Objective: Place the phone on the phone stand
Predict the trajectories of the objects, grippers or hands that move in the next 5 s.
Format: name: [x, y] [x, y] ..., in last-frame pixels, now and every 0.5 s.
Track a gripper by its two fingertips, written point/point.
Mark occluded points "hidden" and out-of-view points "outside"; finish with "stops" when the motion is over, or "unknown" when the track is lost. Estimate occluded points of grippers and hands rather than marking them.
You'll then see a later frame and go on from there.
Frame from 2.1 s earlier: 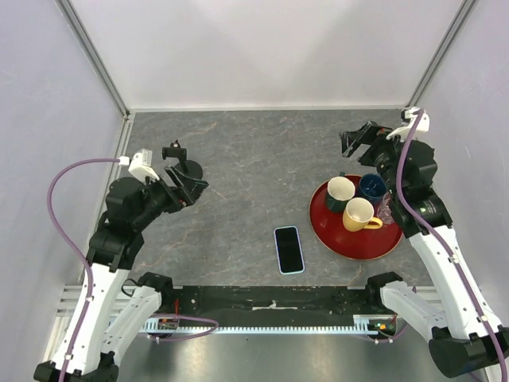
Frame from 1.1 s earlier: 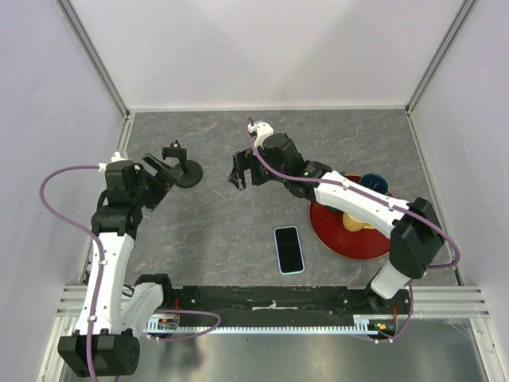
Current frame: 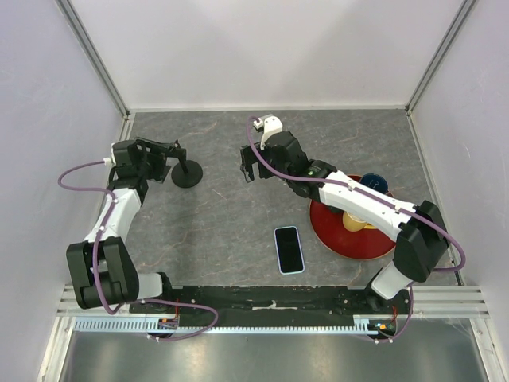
black phone stand: [184, 166] [186, 166] [193, 170] [208, 181] [213, 181] stops
robot's left gripper: [168, 165]/[172, 145] [171, 154]/[172, 145] [181, 157]/[181, 148] [201, 171]/[201, 160] [210, 172]/[208, 162] [210, 173]/[208, 163] [215, 185]/[213, 163] [191, 199]/[198, 179] [233, 222]/[252, 215] [263, 234]/[289, 235] [268, 245]/[295, 247]
robot's right gripper: [243, 167]/[268, 156] [243, 167]/[268, 156] [244, 167]/[269, 157] [243, 169]/[268, 159] [243, 169]/[268, 159] [243, 169]/[268, 158] [244, 169]/[269, 159] [247, 168]/[273, 157] [276, 157]/[303, 151] [352, 134]/[383, 139] [344, 139]/[375, 143]

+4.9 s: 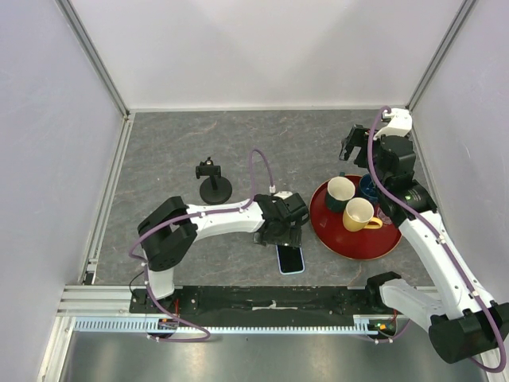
phone with light blue case: [289, 250] [289, 250] [289, 250] [289, 250] [289, 250] [285, 250] [266, 242] [243, 222] [228, 211] stops
robot's left gripper: [267, 244]/[294, 246] [275, 248]/[301, 251] [275, 248]/[302, 248] [274, 248]/[300, 248] [275, 249]/[298, 248] [273, 248]/[296, 247] [253, 241]/[276, 241] [231, 216]/[254, 215] [217, 207]/[241, 207] stops
robot's right gripper: [345, 139]/[375, 143] [343, 140]/[374, 143] [343, 140]/[373, 143] [341, 140]/[371, 144] [340, 141]/[370, 144] [339, 142]/[369, 145] [334, 146]/[364, 148] [300, 161]/[323, 159] [246, 183]/[260, 170] [232, 185]/[245, 172] [228, 186]/[239, 173]

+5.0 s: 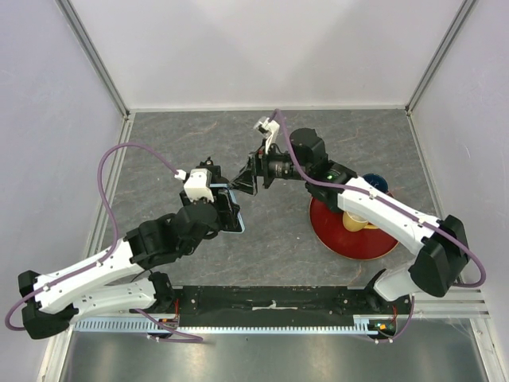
phone with light blue case: [226, 208] [227, 205] [227, 204] [259, 172] [260, 180] [260, 183] [263, 194] [266, 207] [264, 208] [261, 197] [272, 177]
robot's left gripper: [214, 205]/[237, 205] [215, 201]/[239, 201] [214, 200]/[238, 201] [231, 198]/[252, 200] [239, 195]/[257, 197] [256, 196]/[265, 202] [261, 210]/[262, 211] [261, 222]/[261, 224] [259, 222]/[260, 224] [238, 195]/[252, 203] [185, 188]/[203, 185]
robot's right gripper: [228, 186]/[240, 172] [221, 193]/[229, 183] [223, 190]/[224, 189] [262, 160]/[263, 159] [263, 167]/[263, 166] [262, 168]/[261, 167] [263, 182]/[260, 168] [274, 202]/[266, 183] [270, 198]/[267, 190] [266, 187]/[266, 185] [277, 167]/[278, 166]

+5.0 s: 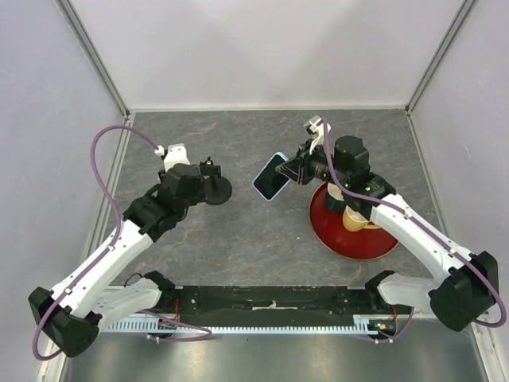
phone with light blue case: [273, 176] [274, 175] [274, 175] [274, 175] [274, 175] [274, 177] [279, 180] [250, 211] [236, 209] [237, 212] [238, 213]
black phone stand: [214, 182] [214, 182] [214, 182] [214, 182] [214, 182] [218, 182] [230, 193] [248, 206] [249, 207] [252, 211] [254, 213]
robot's left gripper: [184, 189]/[201, 186] [192, 177]/[210, 177] [195, 173]/[211, 176] [197, 173]/[208, 176] [198, 174]/[207, 177] [201, 173]/[203, 173] [214, 183]/[215, 184] [232, 194]/[233, 194] [234, 194]/[235, 195] [238, 198]/[239, 198] [240, 199]/[241, 200]
robot's right gripper: [277, 167]/[279, 166] [279, 166]/[281, 164] [279, 166]/[281, 164] [279, 166]/[281, 164] [279, 166]/[281, 164] [278, 167]/[280, 166] [281, 170]/[283, 169] [253, 204]/[253, 201] [235, 205]/[234, 202] stops

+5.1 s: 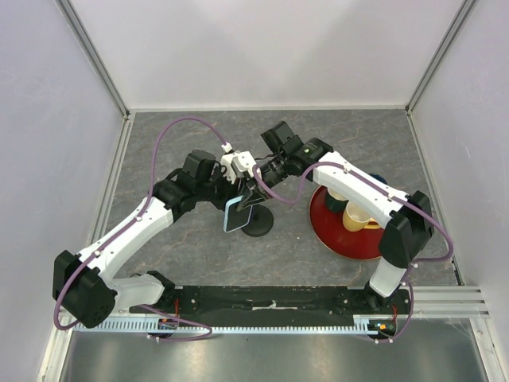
phone with light blue case: [239, 213] [238, 214] [239, 212] [238, 207] [233, 195] [230, 185] [223, 189] [216, 194] [213, 197] [225, 179] [237, 162]
black phone stand: [254, 213] [254, 213] [254, 214] [250, 210] [236, 197] [226, 192] [221, 197] [217, 201] [215, 204] [231, 190] [246, 176]
robot's left gripper: [240, 199]/[241, 200] [240, 199]/[241, 200] [241, 200]/[241, 201] [242, 199]/[242, 200] [216, 182]/[217, 182] [211, 179]/[212, 180] [206, 180]/[207, 180] [196, 191]/[197, 191] [191, 198]/[192, 198] [178, 209]/[188, 206] [174, 215]/[193, 210]
robot's right gripper: [236, 207]/[235, 204] [236, 206]/[234, 204] [235, 207]/[233, 204] [240, 203]/[238, 200] [231, 187]/[231, 184] [232, 175]/[234, 173] [227, 175]/[229, 172] [216, 182]/[219, 179] [213, 186]/[215, 183] [214, 182]/[216, 179] [238, 158]/[243, 154]

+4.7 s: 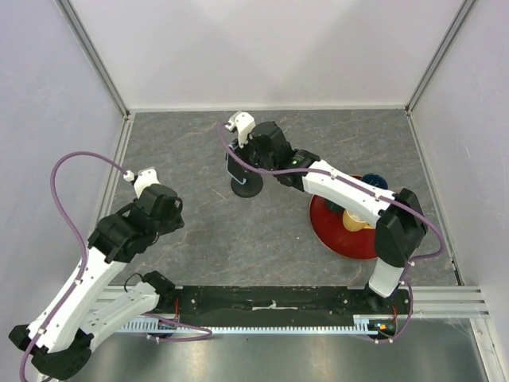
phone with light blue case: [236, 162] [238, 162] [244, 164] [247, 165] [247, 165] [247, 165] [247, 165] [248, 164] [248, 163] [212, 152] [174, 134]
black phone stand: [246, 176] [247, 176] [250, 177] [251, 177] [251, 177] [251, 177] [251, 177] [251, 177] [251, 177] [215, 168] [174, 154]
robot's left gripper: [165, 219]/[180, 214] [191, 200]/[210, 198] [206, 162]/[226, 160] [229, 160]/[256, 165] [235, 151]/[261, 163] [236, 149]/[262, 161] [240, 151]/[261, 161] [238, 150]/[260, 158] [238, 150]/[260, 157] [198, 144]/[221, 146] [155, 120]/[178, 120]
robot's right gripper: [237, 158]/[239, 156] [244, 168]/[256, 157] [257, 168]/[273, 156] [269, 161]/[290, 143] [292, 149]/[315, 136] stops

